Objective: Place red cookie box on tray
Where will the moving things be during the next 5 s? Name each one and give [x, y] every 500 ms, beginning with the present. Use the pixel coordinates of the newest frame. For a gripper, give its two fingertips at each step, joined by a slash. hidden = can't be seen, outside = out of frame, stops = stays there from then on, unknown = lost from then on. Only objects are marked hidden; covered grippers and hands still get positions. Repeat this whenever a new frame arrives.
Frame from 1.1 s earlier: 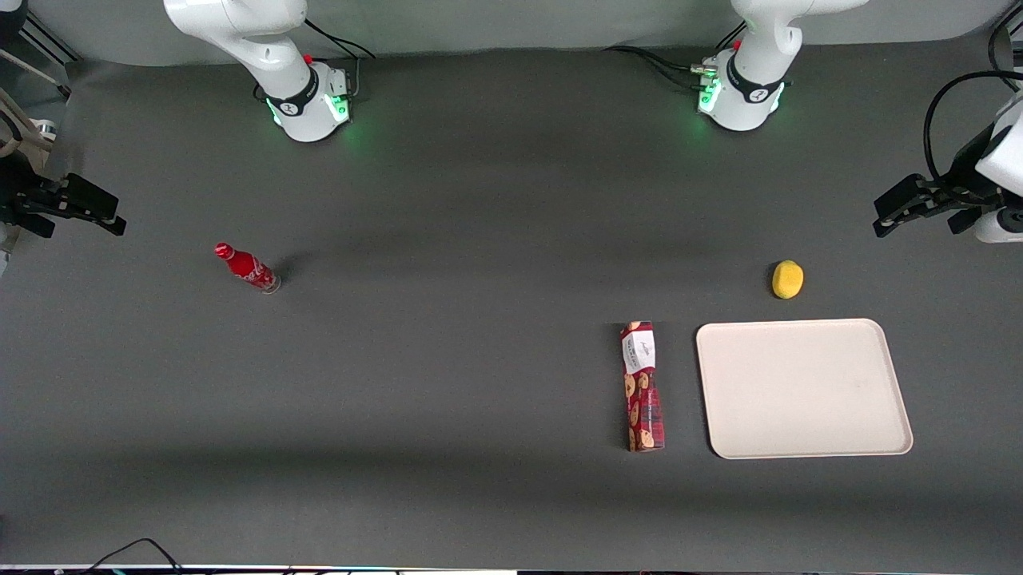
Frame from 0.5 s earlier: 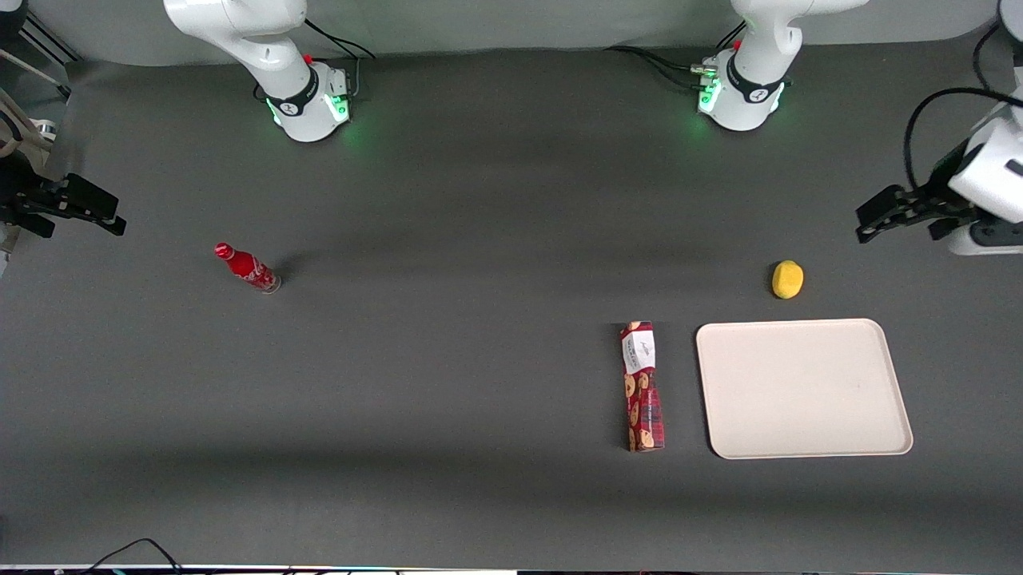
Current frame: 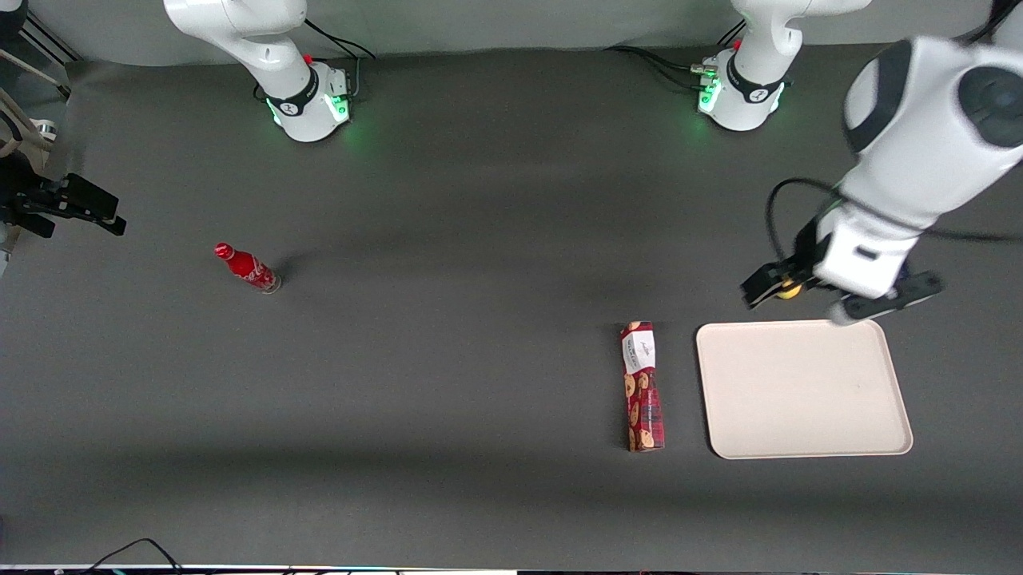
red cookie box: [643, 387] [643, 387] [643, 387] [643, 387] [643, 387] [666, 387] [795, 374] [925, 365] [909, 377] [897, 386] [893, 390]
gripper: [748, 303]/[800, 286] [650, 365]/[701, 361] [623, 384]/[669, 387] [621, 390]/[663, 394] [632, 393]/[647, 394] [651, 395]/[655, 395] [793, 385]/[797, 385] [924, 367]/[927, 367] [893, 383]/[896, 383] [894, 391]/[898, 391] [891, 394]/[925, 392]

